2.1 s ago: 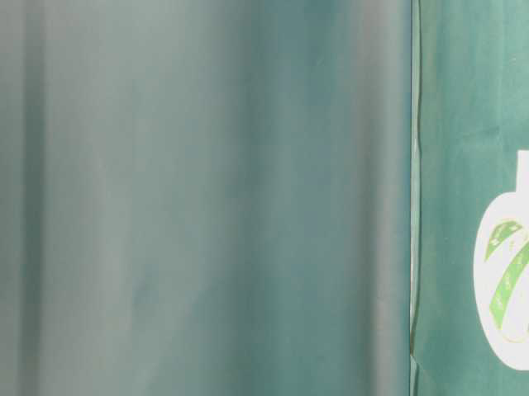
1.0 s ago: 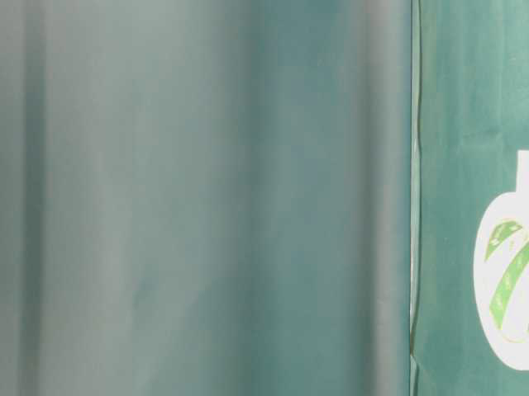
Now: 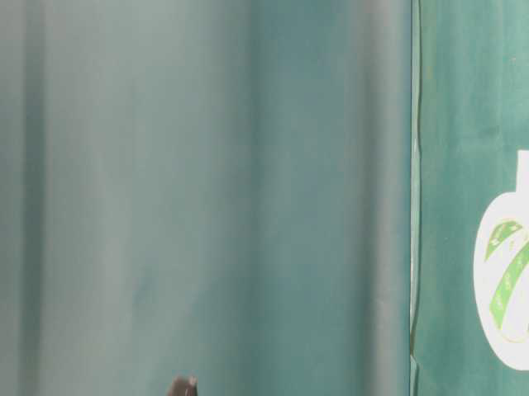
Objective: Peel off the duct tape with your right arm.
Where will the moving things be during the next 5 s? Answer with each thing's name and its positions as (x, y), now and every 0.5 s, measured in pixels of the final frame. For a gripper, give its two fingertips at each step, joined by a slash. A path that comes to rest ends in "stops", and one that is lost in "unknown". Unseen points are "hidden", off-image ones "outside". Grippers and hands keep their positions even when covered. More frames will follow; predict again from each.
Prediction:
white duct tape roll: (526, 280) (526, 280) (526, 280) (526, 280) (526, 280) (526, 280) (526, 280) (526, 280) (525, 285) (524, 293) (470, 274)
left gripper: (181, 378)/(193, 379) (211, 296)/(224, 300) (298, 303)/(307, 334) (373, 303)/(392, 334) (448, 303)/(477, 333) (505, 302)/(527, 332) (527, 299)/(527, 330) (527, 297)/(527, 329) (527, 297)/(527, 323) (527, 301)/(527, 316) (507, 281)/(511, 289)

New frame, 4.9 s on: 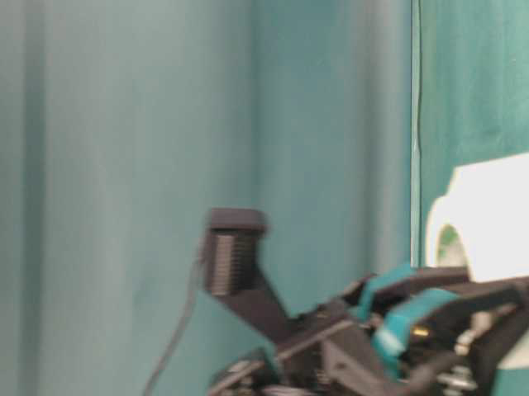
white duct tape roll: (488, 275) (391, 273) (340, 267) (340, 267) (341, 268) (342, 269) (342, 270) (343, 271) (343, 271) (344, 272) (347, 279)
left gripper: (527, 282)/(527, 290) (412, 277)/(435, 281) (360, 271)/(378, 275) (361, 272)/(379, 276) (361, 273)/(380, 277) (363, 275)/(381, 279) (364, 276)/(383, 281) (365, 277)/(384, 282) (366, 277)/(384, 281) (367, 276)/(386, 281) (373, 280)/(392, 287)
right gripper: outside outside (260, 29)/(251, 26) (290, 83)/(275, 83) (320, 137)/(298, 139) (336, 173)/(314, 175) (328, 177)/(316, 176) (323, 180)/(318, 177) (324, 179)/(319, 176) (326, 177)/(321, 174) (327, 176)/(322, 173)

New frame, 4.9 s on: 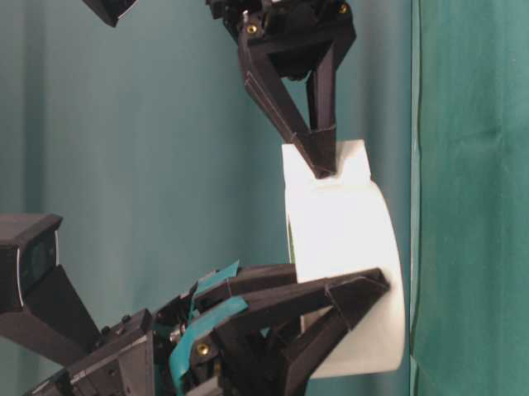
white duct tape roll: (345, 276) (358, 293) (364, 321) (291, 349) (122, 308) (20, 302) (1, 315) (0, 300) (0, 303) (0, 307) (0, 310)
left gripper: (370, 277)/(389, 283) (386, 297)/(408, 309) (399, 350)/(429, 378) (331, 394)/(364, 394) outside outside outside outside outside outside outside
right gripper: (326, 177)/(322, 173) (329, 174)/(324, 171) (326, 175)/(321, 172) (324, 173)/(320, 170) (328, 166)/(324, 163) (333, 161)/(329, 158) (335, 160)/(331, 157) (342, 156)/(338, 153) (350, 152)/(346, 149) (354, 151)/(350, 148) (385, 138)/(375, 139)

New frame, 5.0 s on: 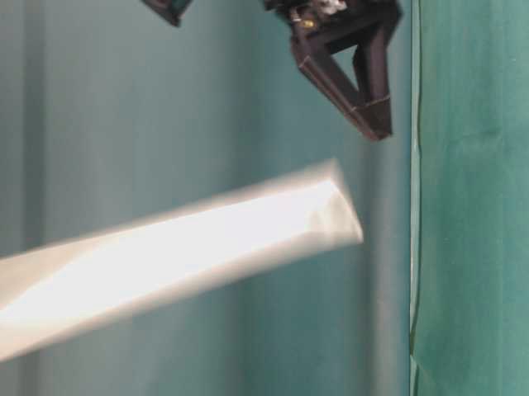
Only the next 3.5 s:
white duct tape roll: (0, 310) (0, 320) (24, 319) (66, 316) (116, 320) (196, 301) (273, 278) (354, 260)
left gripper: outside outside outside (79, 316)/(78, 324) (121, 319)/(128, 326) (202, 306)/(215, 313) (283, 286)/(300, 292) (373, 280)/(391, 286)
right gripper: (384, 138)/(375, 139) (393, 138)/(372, 139) (387, 136)/(366, 138) (376, 134)/(357, 137) (372, 133)/(353, 136) (372, 133)/(353, 136) (378, 129)/(358, 133) (385, 124)/(364, 129)

